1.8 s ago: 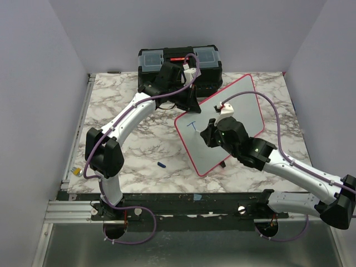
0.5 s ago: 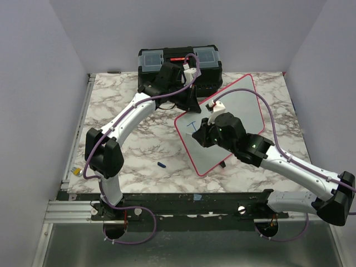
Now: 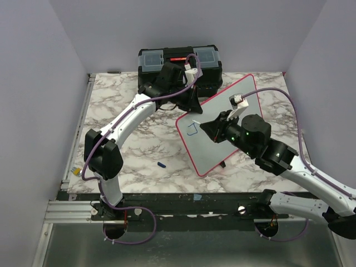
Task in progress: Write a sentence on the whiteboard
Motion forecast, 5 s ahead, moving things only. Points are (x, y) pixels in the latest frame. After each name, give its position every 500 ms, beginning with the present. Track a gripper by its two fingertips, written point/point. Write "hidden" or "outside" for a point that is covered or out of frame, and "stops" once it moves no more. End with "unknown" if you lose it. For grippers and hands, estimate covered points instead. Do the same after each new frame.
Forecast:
white marker pen: (203, 126) (211, 125) (212, 127) (211, 129) (210, 129) (207, 129) (205, 130) (205, 132) (207, 132) (207, 130) (210, 127)
robot's right gripper: (202, 124)/(203, 124) (211, 123)/(212, 123) (213, 127)/(214, 127) (211, 128)/(211, 128) (210, 127)/(211, 127) (207, 127)/(208, 127) (205, 128)/(205, 128) (205, 131)/(206, 131) (208, 131)/(209, 131) (207, 127)/(208, 127) (211, 125)/(212, 125)

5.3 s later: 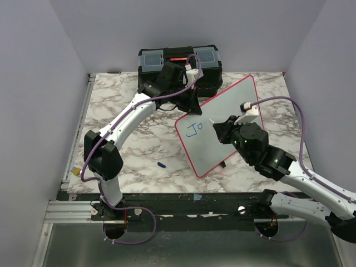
robot's right gripper: (215, 124)/(216, 124) (213, 125)/(213, 125) (210, 123)/(211, 123) (209, 122)/(210, 122) (210, 126)/(211, 126) (210, 125)/(211, 125) (212, 124)/(213, 124) (211, 120)/(212, 120) (210, 119)/(211, 119) (213, 125)/(213, 125) (214, 129)/(215, 129)

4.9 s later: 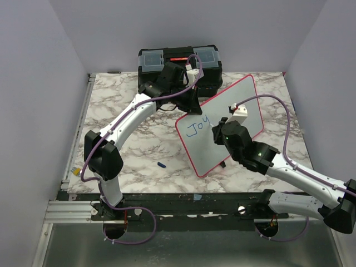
white marker pen: (215, 129) (216, 131) (215, 132) (213, 128) (218, 119) (225, 114) (232, 109) (229, 112) (226, 114) stops
robot's right gripper: (214, 128)/(215, 128) (214, 131)/(215, 131) (213, 131)/(214, 131) (211, 129)/(212, 129) (218, 118)/(219, 118) (223, 113)/(224, 113) (235, 107)/(236, 107) (226, 112)/(227, 112) (225, 113)/(226, 113) (226, 112)/(227, 112) (227, 110)/(228, 111)

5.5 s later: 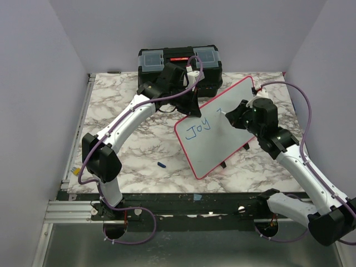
robot's right gripper: (227, 115)/(228, 115) (227, 119)/(228, 120) (229, 121)/(230, 121) (231, 113)/(232, 113) (228, 108)/(228, 108) (225, 108)/(226, 108) (225, 110)/(226, 110) (231, 111)/(231, 111) stops

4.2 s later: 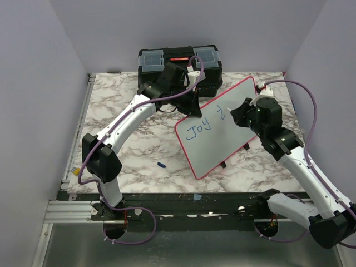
white marker pen: (233, 112) (231, 112) (231, 112) (231, 112) (231, 113) (231, 112) (231, 109) (233, 109) (234, 110) (237, 114) (239, 118)
robot's right gripper: (233, 112)/(234, 112) (232, 111)/(232, 111) (231, 111)/(232, 111) (232, 117)/(232, 117) (231, 116)/(232, 116) (230, 111)/(231, 111) (230, 108)/(231, 108) (232, 106)/(233, 106) (233, 110)/(234, 110) (234, 114)/(235, 115) (241, 117)/(242, 117)

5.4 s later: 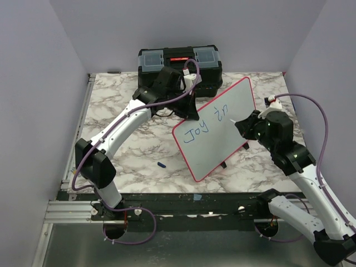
white marker pen: (238, 123) (227, 133) (216, 143) (205, 153) (203, 151) (200, 152) (199, 154) (200, 156) (202, 157) (202, 159) (202, 160)
robot's right gripper: (237, 123)/(238, 123) (224, 134)/(225, 134) (217, 141)/(217, 141) (201, 155)/(202, 154) (203, 149)/(204, 149) (199, 150)/(200, 149) (197, 153)/(198, 152) (200, 154)/(201, 154) (202, 155)/(203, 155) (202, 157)/(203, 156) (201, 159)/(201, 158)

